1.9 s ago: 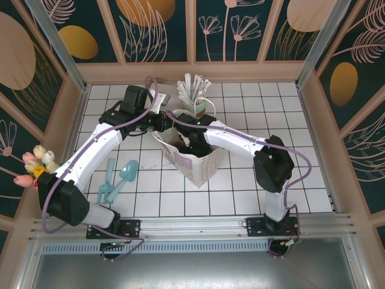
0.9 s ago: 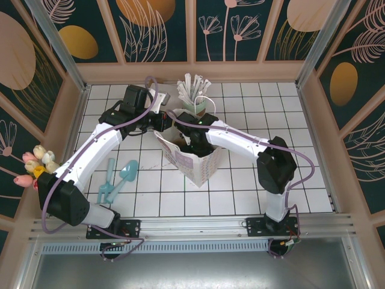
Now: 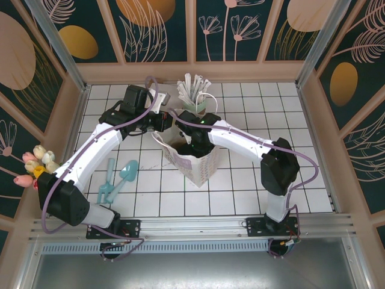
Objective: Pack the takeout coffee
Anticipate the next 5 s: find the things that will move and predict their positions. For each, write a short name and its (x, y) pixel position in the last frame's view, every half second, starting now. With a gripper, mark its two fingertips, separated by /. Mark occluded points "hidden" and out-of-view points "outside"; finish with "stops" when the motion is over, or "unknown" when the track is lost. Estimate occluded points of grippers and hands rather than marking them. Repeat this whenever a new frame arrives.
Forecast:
robot's right gripper: (184, 162)/(203, 154) (183, 161)/(203, 153) (184, 158)/(204, 149) (182, 157)/(202, 149) (182, 158)/(202, 149) (182, 157)/(202, 148) (181, 152)/(201, 142) (178, 136)/(198, 124) (192, 128)/(213, 116) (193, 134)/(212, 123) (190, 136)/(208, 133)

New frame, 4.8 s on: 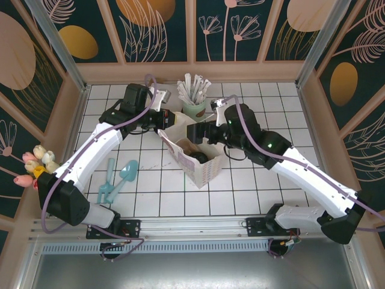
white printed paper bag: (193, 149) (192, 147) (192, 145) (191, 143) (190, 143) (189, 142) (188, 142) (187, 141) (187, 141) (185, 137) (182, 135)
robot's left gripper: (175, 119)/(175, 119) (176, 117)/(176, 117) (177, 115)/(177, 115) (174, 113)/(174, 113) (174, 112)/(174, 112) (169, 113)/(169, 113) (167, 119)/(170, 118) (164, 125)/(171, 121) (162, 129)/(176, 122) (155, 127)/(169, 120) (144, 125)/(159, 117)
robot's right gripper: (189, 128)/(209, 124) (188, 136)/(203, 132) (180, 131)/(193, 123) (196, 139)/(211, 134) (207, 135)/(218, 134) (213, 124)/(216, 123) (201, 114)/(211, 109) (218, 111)/(236, 111) (205, 129)/(225, 133) (193, 127)/(212, 127) (183, 119)/(201, 119)

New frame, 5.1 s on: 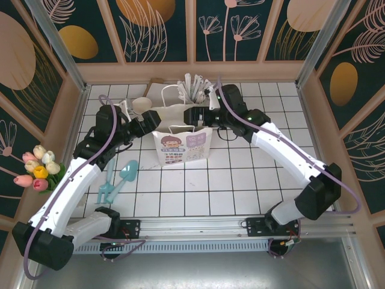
paper-wrapped straw: (200, 95) (200, 95) (200, 95) (200, 95) (200, 95) (201, 94) (210, 89) (216, 85) (201, 94) (175, 114) (183, 129)
robot's left gripper: (142, 125)/(158, 117) (143, 125)/(160, 116) (148, 118)/(156, 115) (146, 120)/(158, 115) (143, 120)/(159, 113) (141, 120)/(160, 112) (132, 118)/(151, 108) (122, 118)/(140, 105) (116, 127)/(135, 113) (111, 134)/(130, 120) (123, 141)/(141, 129)
robot's right gripper: (186, 117)/(205, 116) (228, 87)/(243, 89) (216, 83)/(222, 85) (210, 85)/(214, 85) (207, 85)/(210, 85) (208, 88)/(208, 88) (219, 80)/(219, 80) (233, 75)/(233, 75) (220, 82)/(220, 82) (185, 102)/(185, 102) (183, 109)/(188, 105)

